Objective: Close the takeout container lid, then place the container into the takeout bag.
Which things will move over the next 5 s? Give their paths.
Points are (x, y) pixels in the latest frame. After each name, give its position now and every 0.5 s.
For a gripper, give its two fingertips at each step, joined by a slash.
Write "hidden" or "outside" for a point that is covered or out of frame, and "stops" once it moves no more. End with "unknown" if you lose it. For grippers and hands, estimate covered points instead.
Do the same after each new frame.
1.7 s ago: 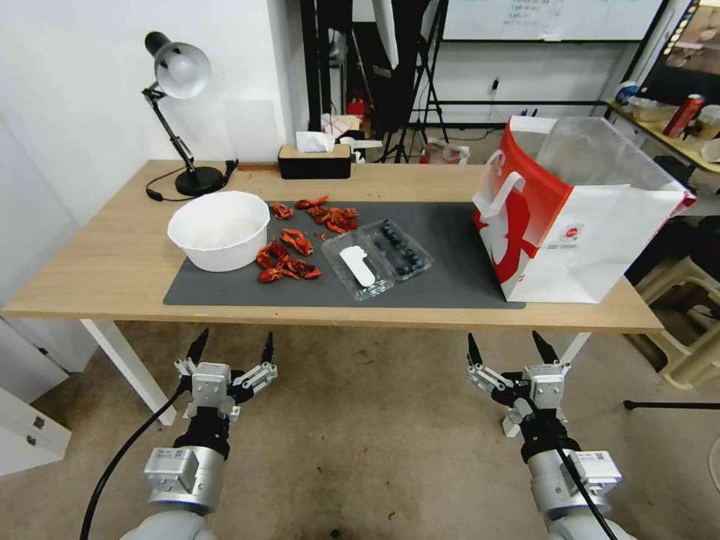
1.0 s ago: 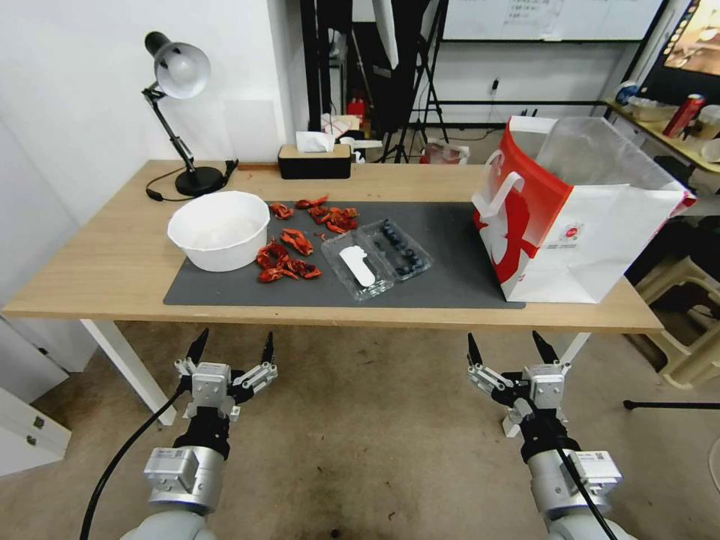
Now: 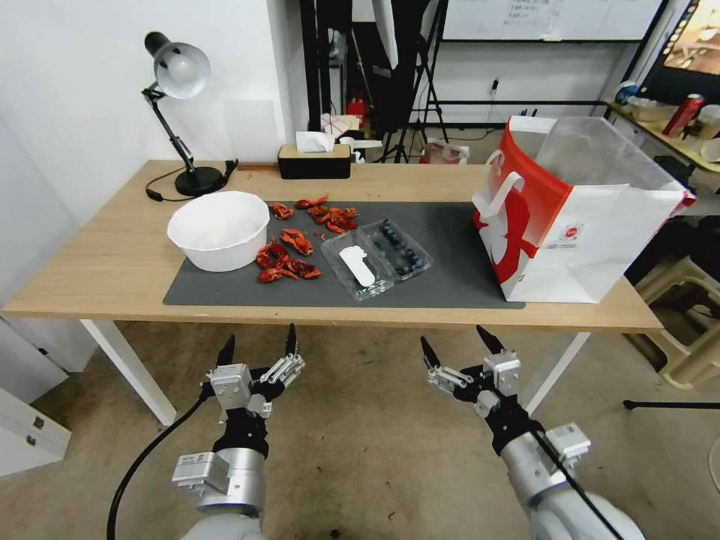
clear plastic blueberry container: (376, 259) (376, 259) (376, 259) (376, 259) (376, 259) (376, 259) (377, 259) (379, 259) (383, 260) (387, 260) (391, 260)
robot's right gripper: (476, 328)/(423, 340) (462, 276)/(418, 284) (460, 241)/(417, 242) (451, 234)/(409, 241) (447, 242)/(407, 253) (447, 246)/(407, 256) (450, 248)/(409, 257) (455, 252)/(414, 260) (463, 255)/(421, 261) (464, 263)/(421, 268) (458, 270)/(414, 275)

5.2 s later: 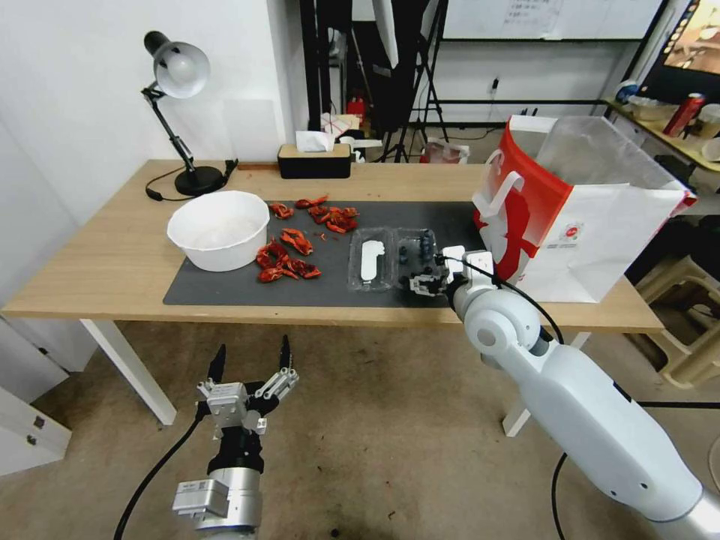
robot's left gripper: (227, 346)/(286, 337) (227, 344)/(286, 336) (231, 342)/(289, 334) (242, 346)/(298, 339) (251, 331)/(302, 319) (314, 301)/(348, 291) (344, 296)/(369, 280) (377, 298)/(407, 275) (383, 298)/(412, 274) stops
robot's right gripper: (458, 267)/(414, 273) (465, 238)/(419, 244) (514, 279)/(463, 288) (531, 342)/(480, 349) (521, 333)/(473, 342) (522, 332)/(473, 341) (512, 336)/(461, 346) (512, 340)/(461, 350) stops

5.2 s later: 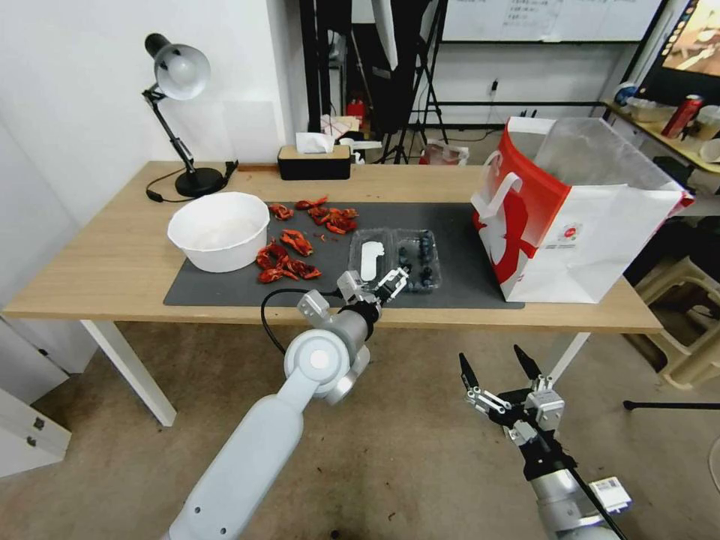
clear plastic blueberry container: (394, 260) (394, 260) (394, 260) (394, 259) (397, 255) (403, 251) (409, 250) (411, 249) (414, 250) stops
robot's left gripper: (387, 299)/(413, 270) (384, 296)/(409, 266) (384, 295)/(408, 263) (384, 293)/(407, 260) (384, 281)/(405, 247) (381, 261)/(399, 227) (391, 250)/(409, 217) (406, 247)/(427, 216) (421, 247)/(446, 219) (426, 243)/(454, 218) (428, 248)/(451, 231)
robot's right gripper: (513, 346)/(461, 355) (508, 349)/(457, 359) (507, 351)/(456, 361) (505, 353)/(454, 363) (503, 355)/(452, 364) (499, 355)/(449, 365) (500, 355)/(449, 365) (502, 355)/(451, 365) stops

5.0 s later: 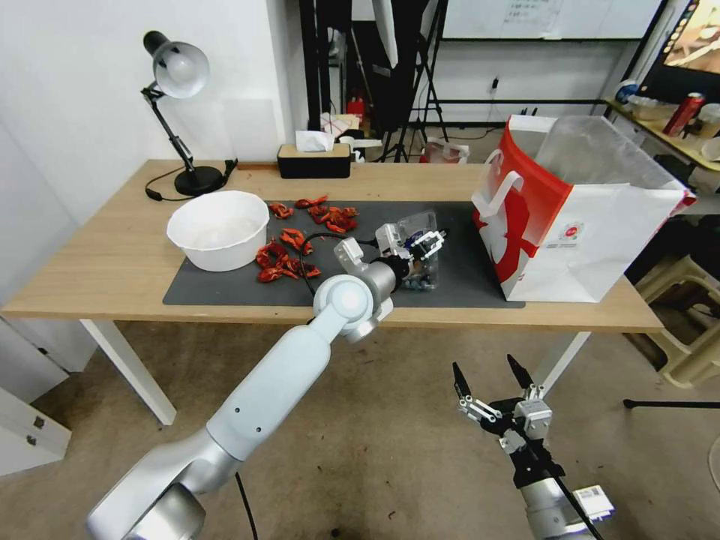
clear plastic blueberry container: (415, 253) (416, 255) (416, 255) (416, 255) (415, 255) (415, 255) (414, 255) (414, 255) (412, 254) (409, 250) (403, 237)
robot's left gripper: (428, 248)/(451, 231) (423, 258)/(429, 255) (421, 261)/(421, 261) (419, 262)/(419, 262) (415, 263)/(415, 263) (414, 263)/(415, 263) (414, 263)/(414, 263) (414, 263)/(414, 263) (416, 263)/(416, 262) (406, 254)/(406, 254) (348, 246)/(357, 242)
robot's right gripper: (506, 356)/(455, 365) (505, 349)/(453, 359) (519, 323)/(472, 323) (516, 292)/(485, 275) (489, 274)/(468, 248) (472, 264)/(451, 234) (454, 266)/(432, 235) (434, 267)/(419, 246) (425, 263)/(422, 259) (422, 258)/(422, 258) (415, 239)/(415, 239)

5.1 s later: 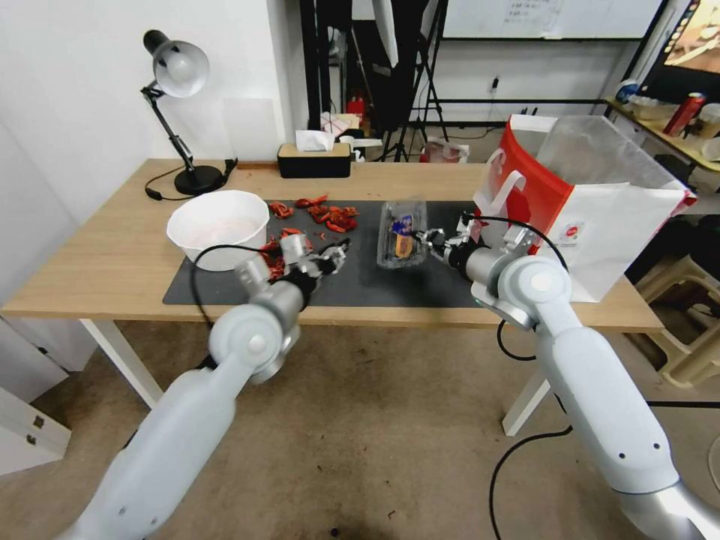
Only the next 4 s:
clear plastic blueberry container: (402, 234) (426, 177) (494, 101) (602, 74) hidden hidden hidden hidden hidden
robot's left gripper: (336, 246)/(348, 241) (278, 250)/(318, 254) (246, 280)/(293, 285) (236, 289)/(284, 294) (230, 290)/(279, 294) (230, 290)/(279, 293) (212, 292)/(262, 295) (210, 324)/(260, 328) (218, 334)/(268, 338)
robot's right gripper: (414, 233)/(414, 233) (448, 176)/(448, 176) (508, 112)/(508, 112) (608, 89)/(608, 89) (613, 119)/(591, 116) (596, 113)/(541, 107) (508, 191)/(458, 202) (519, 302)/(468, 305) (514, 331)/(462, 331)

